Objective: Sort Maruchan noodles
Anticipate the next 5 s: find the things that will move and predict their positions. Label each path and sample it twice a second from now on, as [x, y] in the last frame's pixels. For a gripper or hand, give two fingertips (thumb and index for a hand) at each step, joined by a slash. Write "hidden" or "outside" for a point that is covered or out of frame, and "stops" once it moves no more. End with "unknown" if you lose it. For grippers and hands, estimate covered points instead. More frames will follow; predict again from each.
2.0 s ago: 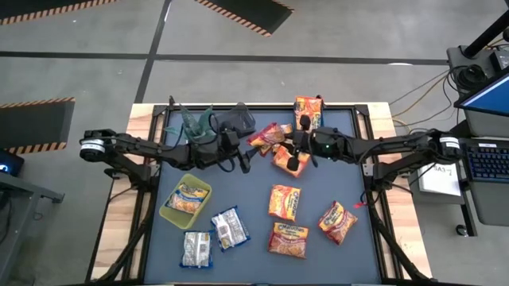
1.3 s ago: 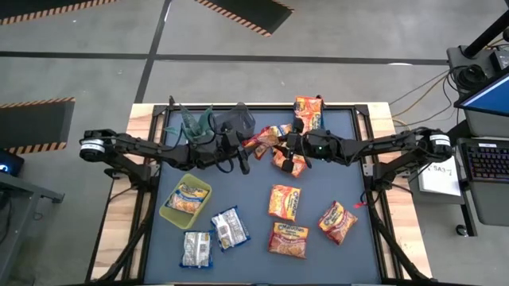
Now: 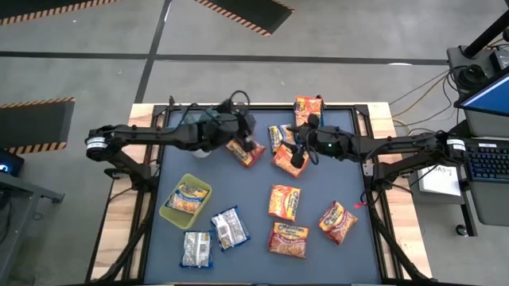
dark red noodle packet: [246, 150] [249, 150] [246, 150] [250, 159] stops
robot's left gripper: [254, 117]/[256, 121] [243, 154]/[244, 157] [240, 157]/[240, 161] [239, 158]/[240, 162] [242, 161]/[243, 165] [242, 161]/[243, 164] [242, 164]/[243, 167] [236, 167]/[237, 170] [243, 164]/[244, 167] stops
robot's right gripper: [281, 141]/[286, 130] [268, 144]/[272, 137] [251, 143]/[255, 137] [258, 159]/[261, 153] [257, 155]/[261, 148] stops

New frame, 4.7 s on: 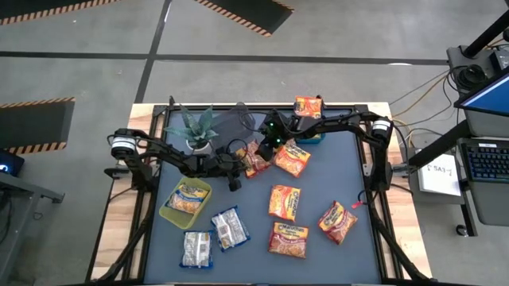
robot's left gripper: [243, 166]/[244, 170] [242, 167]/[243, 170] [243, 166]/[244, 170] [243, 166]/[244, 170] [243, 166]/[244, 169] [243, 165]/[245, 169] [244, 165]/[245, 168] [244, 165]/[245, 168] [245, 163]/[246, 167] [242, 152]/[245, 161] [242, 151]/[247, 162]
robot's right gripper: [255, 153]/[261, 144] [255, 153]/[260, 145] [252, 156]/[256, 148] [250, 160]/[254, 153] [249, 159]/[253, 153] [249, 159]/[252, 153] [249, 159]/[252, 153] [250, 158]/[251, 155] [250, 155]/[251, 152] [250, 158]/[250, 154] [248, 165]/[248, 161]

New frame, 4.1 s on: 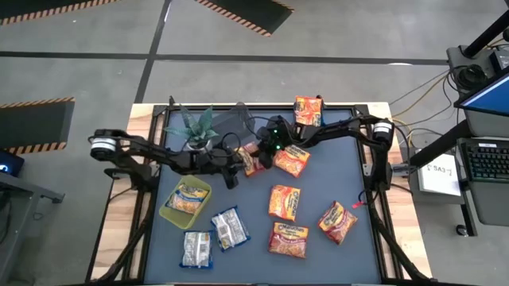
dark red noodle packet: [251, 159] [250, 164] [249, 169] [247, 174] [249, 173] [252, 170] [256, 168] [255, 155] [250, 137] [242, 120] [233, 99]
robot's left gripper: [243, 162]/[244, 166] [240, 149]/[245, 159] [242, 152]/[247, 163] [245, 161]/[248, 171] [246, 164]/[247, 167] [249, 164]/[249, 166] [252, 161]/[253, 163] [255, 151]/[256, 153] [249, 131]/[249, 133] [235, 107]/[236, 109] [228, 91]/[229, 93]
robot's right gripper: [250, 155]/[251, 152] [250, 160]/[250, 156] [248, 166]/[248, 162] [248, 165]/[247, 161] [248, 160]/[248, 156] [264, 152]/[265, 147] [273, 147]/[273, 143] [273, 147]/[274, 142] [278, 136]/[278, 131] [281, 125]/[282, 121] [284, 122]/[285, 118]

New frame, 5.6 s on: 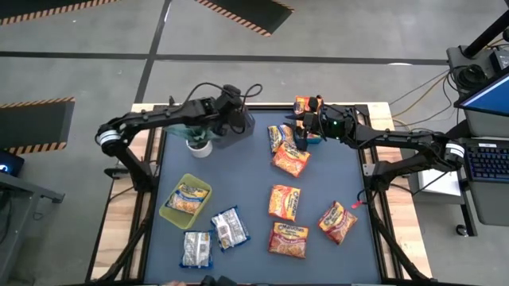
human hand: [188, 284]/[181, 282] [204, 284]/[200, 276] outside outside outside outside outside outside outside outside outside
robot's left gripper: [234, 108]/[233, 110] [235, 115]/[233, 117] [236, 110]/[236, 112] [239, 117]/[239, 119] [240, 122]/[240, 124] [243, 119]/[243, 126] [248, 122]/[248, 131] [252, 156]/[251, 165] [246, 168]/[245, 178] [244, 166]/[244, 176] [245, 177]/[243, 187]
robot's right gripper: [284, 122]/[285, 118] [284, 122]/[285, 118] [284, 122]/[285, 118] [284, 122]/[285, 118] [284, 122]/[285, 118] [284, 122]/[285, 118] [284, 122]/[285, 118] [284, 122]/[285, 118] [284, 124]/[285, 119] [283, 138]/[283, 134] [280, 180]/[280, 177]

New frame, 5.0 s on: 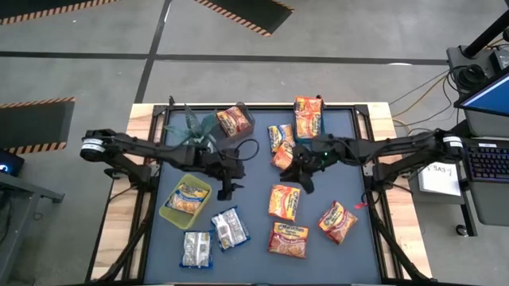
blue and white noodle packet: [231, 228] [231, 228] [231, 228] [231, 228] [231, 229] [232, 227] [237, 211] [242, 202] stops
robot's left gripper: [245, 177]/[243, 187] [247, 187]/[244, 197] [245, 187]/[243, 197] [235, 199]/[232, 209] [234, 204]/[235, 213] [236, 207]/[236, 215] [241, 199]/[241, 201] [249, 195]/[249, 197] [237, 207]/[237, 209] [233, 208]/[233, 210] [232, 206]/[232, 208]
robot's right gripper: [280, 180]/[280, 177] [300, 196]/[301, 193] [301, 187]/[303, 185] [296, 179]/[298, 176] [294, 179]/[296, 175] [297, 183]/[298, 179] [288, 182]/[289, 179] [283, 178]/[284, 175] [277, 177]/[278, 174] [258, 186]/[259, 183] [253, 184]/[256, 179]

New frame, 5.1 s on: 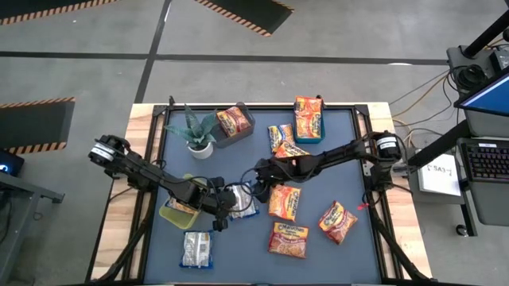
blue and white noodle packet: [241, 201] [240, 200] [240, 200] [240, 200] [241, 199] [242, 199] [238, 199] [232, 197] [226, 191] [217, 188] [203, 185]
robot's left gripper: [231, 205]/[231, 207] [232, 205]/[232, 206] [229, 204]/[229, 206] [230, 205]/[231, 206] [232, 207]/[232, 209] [231, 210]/[231, 212] [221, 201]/[222, 203] [214, 197]/[214, 199] [205, 193]/[205, 195] [197, 176]/[198, 178] [186, 160]/[188, 162]
robot's right gripper: [252, 186]/[256, 179] [249, 190]/[255, 179] [243, 199]/[248, 188] [240, 202]/[242, 194] [241, 199]/[242, 194] [242, 196]/[243, 191] [242, 200]/[241, 193] [233, 200]/[232, 192] [228, 194]/[228, 186] [219, 189]/[219, 182] [203, 178]/[205, 171]

